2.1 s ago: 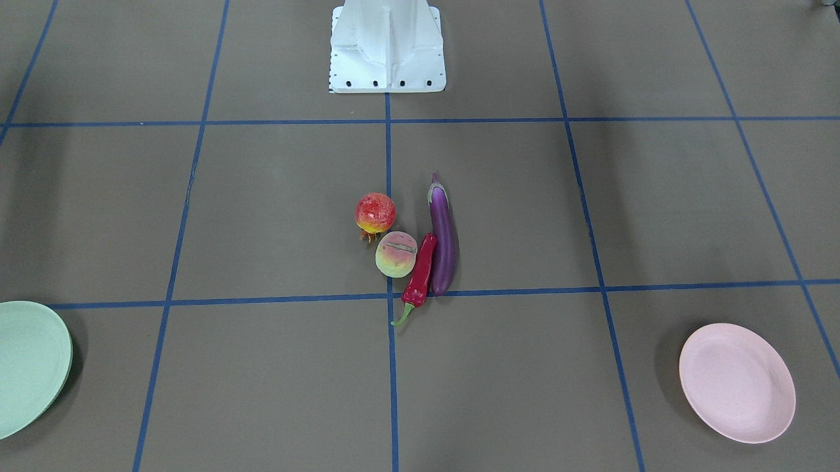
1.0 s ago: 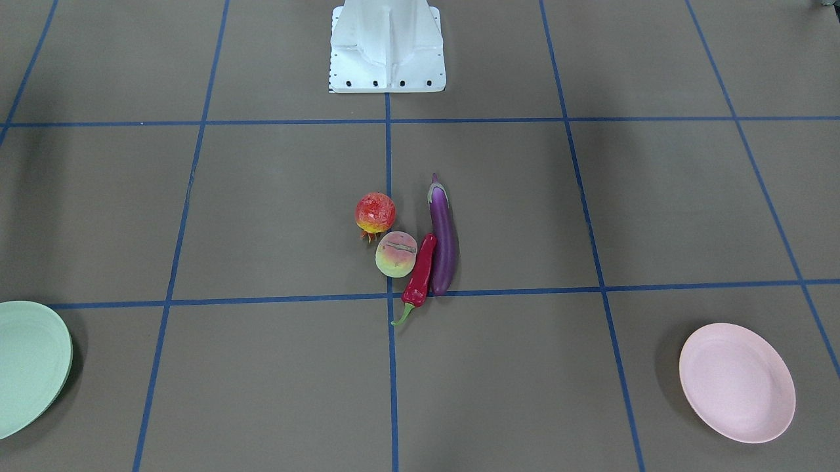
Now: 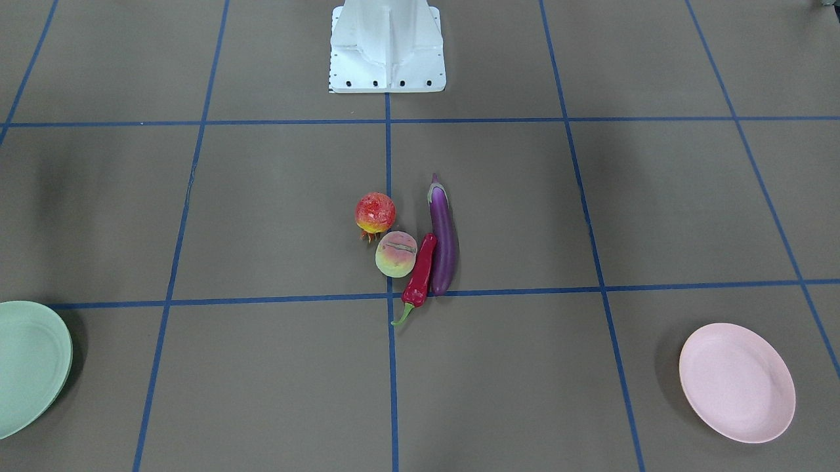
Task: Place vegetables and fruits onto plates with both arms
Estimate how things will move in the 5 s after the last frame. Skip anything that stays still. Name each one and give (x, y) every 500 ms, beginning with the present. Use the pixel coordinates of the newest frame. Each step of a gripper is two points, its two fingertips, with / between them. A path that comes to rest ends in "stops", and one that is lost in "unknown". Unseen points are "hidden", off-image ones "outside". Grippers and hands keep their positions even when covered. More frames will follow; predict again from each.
red pomegranate: (375, 214) (375, 214) (375, 214) (375, 214) (375, 214) (374, 213) (337, 226) (208, 278) (78, 329) (24, 350) (19, 352)
robot's right gripper: outside (147, 243)/(91, 279) (312, 216)/(265, 246) (395, 208)/(349, 227) (407, 212)/(363, 227) (395, 214)/(353, 229) (387, 213)/(349, 225) (277, 259)/(233, 276) (111, 319)/(62, 342) (16, 344)/outside (32, 351)/outside

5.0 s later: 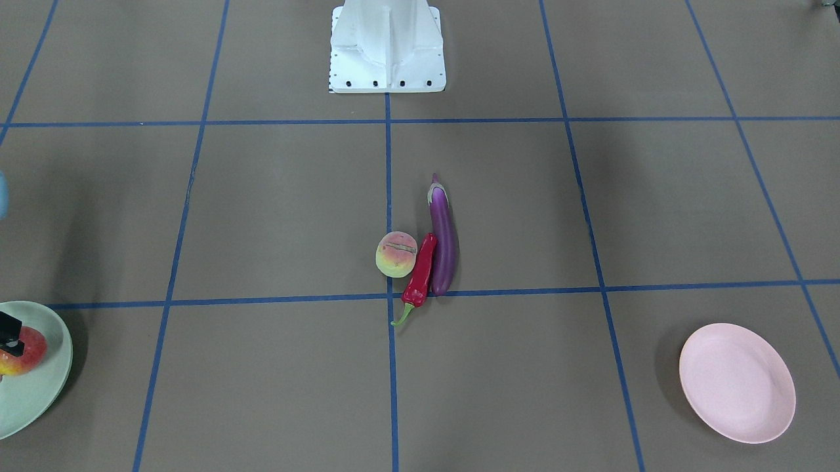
red pomegranate: (20, 351) (13, 360) (6, 369) (4, 371) (4, 371) (4, 371) (4, 371) (4, 371) (4, 371) (4, 371) hidden
peach: (396, 254) (396, 254) (396, 254) (396, 254) (396, 254) (396, 254) (396, 254) (315, 291) (223, 332) (144, 361) (106, 354)
robot's right gripper: (27, 351)/outside (166, 333)/(110, 344) (343, 285)/(288, 291) (412, 259)/(360, 262) (422, 255)/(372, 257) (425, 253)/(376, 253) (424, 254)/(377, 255) (411, 268)/(371, 269) (321, 320)/(276, 329) (137, 353)/(86, 372) (57, 338)/(8, 359)

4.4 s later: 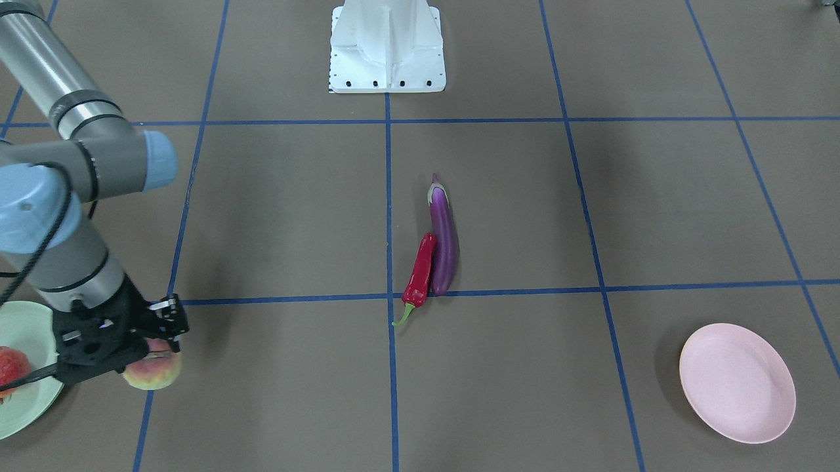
peach: (152, 363) (114, 355) (77, 348) (39, 340) stops
robot's left gripper: outside outside outside outside outside (825, 245)/(772, 228) (679, 259)/(629, 248) (537, 232)/(491, 226) (474, 207)/(430, 205) (450, 211)/(416, 211) (452, 214)/(420, 215)
robot's right gripper: (177, 351)/(127, 368) (63, 342)/(13, 362) (45, 333)/outside (16, 328)/outside outside outside outside stops

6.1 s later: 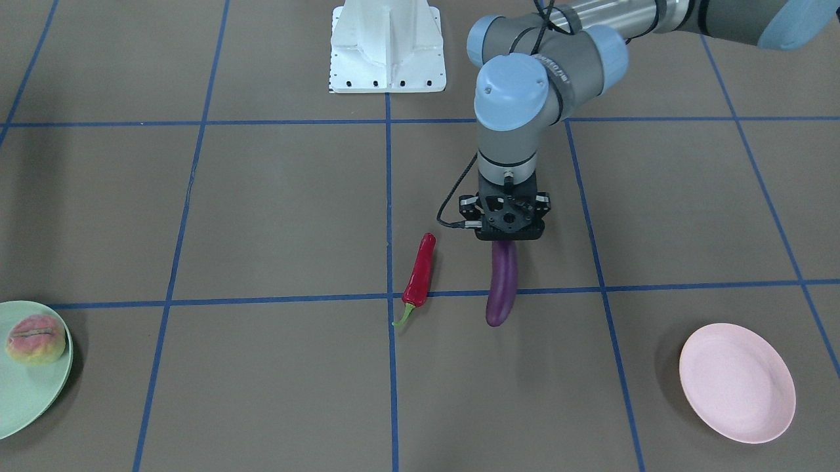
purple eggplant: (503, 265) (605, 311) (707, 356) (774, 387) (770, 389) (765, 391) (760, 387) stops
red chili pepper: (419, 277) (419, 277) (419, 277) (419, 277) (419, 277) (419, 277) (419, 277) (419, 277) (419, 277) (463, 295) (536, 324)
robot's left gripper: (511, 236)/(492, 236) (655, 280)/(631, 278) (776, 354)/(755, 350) (774, 361)/(751, 355) (760, 361)/(706, 348) (678, 337)/(623, 329) (506, 284)/(457, 279) (445, 273)/(398, 271) (438, 281)/(395, 280) (427, 287)/(407, 287) (472, 317)/(454, 315)

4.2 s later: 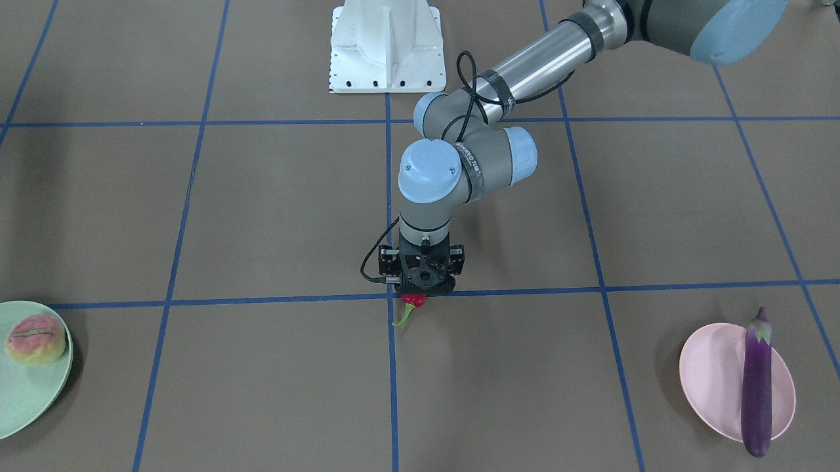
red chili pepper: (419, 277) (491, 306) (564, 336) (669, 346) (721, 348) stops
robot's left gripper: (436, 282)/(397, 282) (430, 292)/(413, 292) (534, 338)/(515, 336) (694, 356)/(675, 352) (745, 360)/(712, 354) (793, 358)/(735, 349) outside outside outside outside outside

